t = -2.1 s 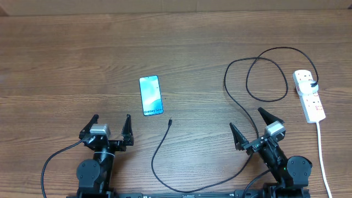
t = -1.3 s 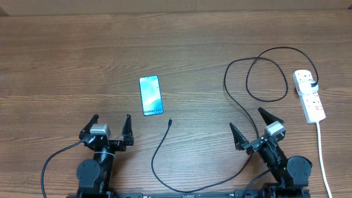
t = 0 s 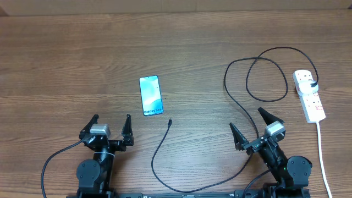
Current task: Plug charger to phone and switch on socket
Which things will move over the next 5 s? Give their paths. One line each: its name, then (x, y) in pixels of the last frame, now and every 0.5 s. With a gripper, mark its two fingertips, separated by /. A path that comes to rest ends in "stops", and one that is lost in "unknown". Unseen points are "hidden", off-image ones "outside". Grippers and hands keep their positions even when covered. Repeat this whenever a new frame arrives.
robot's left gripper: (99, 115)/(127, 116) (99, 115)/(127, 116) (99, 115)/(127, 116) (99, 115)/(127, 116) (98, 115)/(127, 116) (101, 115)/(129, 117) (96, 114)/(131, 129) (85, 96)/(124, 108) (117, 78)/(136, 76) (133, 93)/(135, 93) (118, 98)/(145, 92)

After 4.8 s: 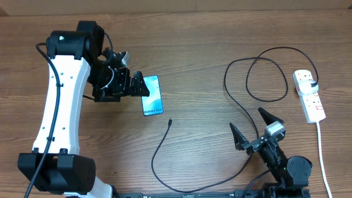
robot's left gripper: (121, 99)/(146, 94) (115, 97)/(144, 91) (124, 80)/(152, 74) (127, 97)/(152, 89) (126, 111)/(150, 103) (124, 113)/(149, 106) (135, 103)/(158, 96) (138, 106)/(162, 103) (140, 99)/(164, 96) (137, 99)/(161, 95) (140, 99)/(159, 96)

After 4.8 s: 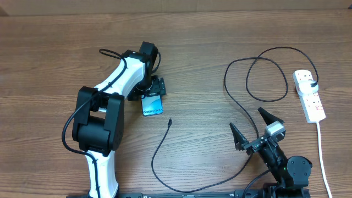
blue-screen Galaxy phone: (151, 96) (150, 96) (150, 96) (150, 96) (150, 96) (150, 96) (151, 96) (151, 96) (151, 96) (153, 96) (163, 97)
robot's left gripper: (139, 99)/(160, 95) (139, 99)/(161, 95) (139, 99)/(163, 95) (140, 100)/(163, 95) (140, 100)/(163, 95) (140, 102)/(160, 97) (141, 101)/(159, 96) (140, 98)/(160, 94) (141, 99)/(159, 95) (145, 99)/(161, 95) (157, 100)/(172, 95)
robot's right gripper: (232, 123)/(258, 109) (232, 123)/(258, 109) (232, 123)/(258, 109) (232, 123)/(258, 109) (232, 123)/(258, 109) (232, 123)/(258, 109) (232, 123)/(258, 109) (232, 123)/(258, 109) (232, 123)/(258, 109) (224, 133)/(245, 114) (229, 111)/(247, 103)

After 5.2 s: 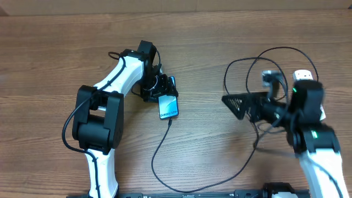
blue-screen Galaxy phone: (168, 98) (170, 99) (172, 101) (174, 101) (177, 102) (178, 94) (179, 86) (179, 81) (179, 83) stops
robot's left gripper: (160, 100)/(175, 96) (163, 100)/(177, 96) (166, 103)/(179, 99) (171, 105)/(185, 101) (169, 105)/(188, 100) (180, 96)/(192, 90) (188, 83)/(190, 77) (188, 81)/(189, 79) stops
robot's right gripper: (224, 98)/(238, 95) (192, 105)/(201, 106) (173, 109)/(183, 110) (171, 109)/(178, 110) (177, 109)/(177, 109) (180, 101)/(180, 101) (180, 90)/(180, 90) (179, 89)/(179, 89) (178, 90)/(178, 90) (173, 94)/(176, 97) (175, 94)/(175, 95)

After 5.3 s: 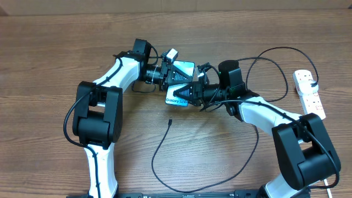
blue-screen Galaxy phone: (180, 84) (182, 83) (181, 83) (169, 84) (156, 92) (129, 92) (123, 91) stops
robot's left gripper: (191, 82)/(191, 80) (192, 82)/(192, 81) (192, 82)/(192, 81) (174, 83)/(174, 83) (162, 91)/(162, 91) (130, 90)/(130, 90) (130, 91)/(130, 91) (129, 90)/(129, 90) stops
robot's right gripper: (176, 94)/(176, 95) (178, 95)/(179, 95) (180, 93)/(182, 96) (186, 87)/(194, 97) (178, 107)/(195, 115) (170, 106)/(193, 108) (171, 114)/(177, 115) (169, 125)/(175, 126) (182, 123)/(182, 123) (206, 108)/(207, 108) (204, 111)/(212, 111)

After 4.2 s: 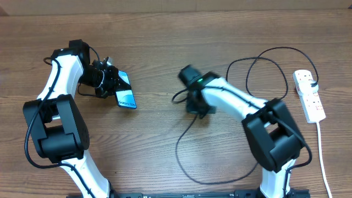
blue-screen Galaxy phone: (124, 89) (124, 89) (124, 89) (124, 89) (124, 89) (124, 89) (124, 89) (124, 89) (124, 89) (124, 89) (130, 78)
robot's left gripper: (129, 89)/(129, 89) (129, 89)/(129, 89) (129, 88)/(129, 88) (129, 88)/(129, 88) (129, 88)/(129, 88) (129, 88)/(129, 88) (128, 88)/(129, 88) (128, 88)/(129, 88) (128, 88)/(129, 88) (128, 88)/(129, 88) (137, 77)/(137, 76)
robot's right gripper: (199, 111)/(199, 111) (204, 108)/(209, 109) (202, 109)/(210, 110) (204, 108)/(209, 109) (206, 108)/(209, 109) (206, 108)/(209, 109) (208, 109)/(209, 110) (206, 109)/(210, 110) (206, 111)/(211, 112) (207, 110)/(208, 111) (199, 108)/(199, 108)

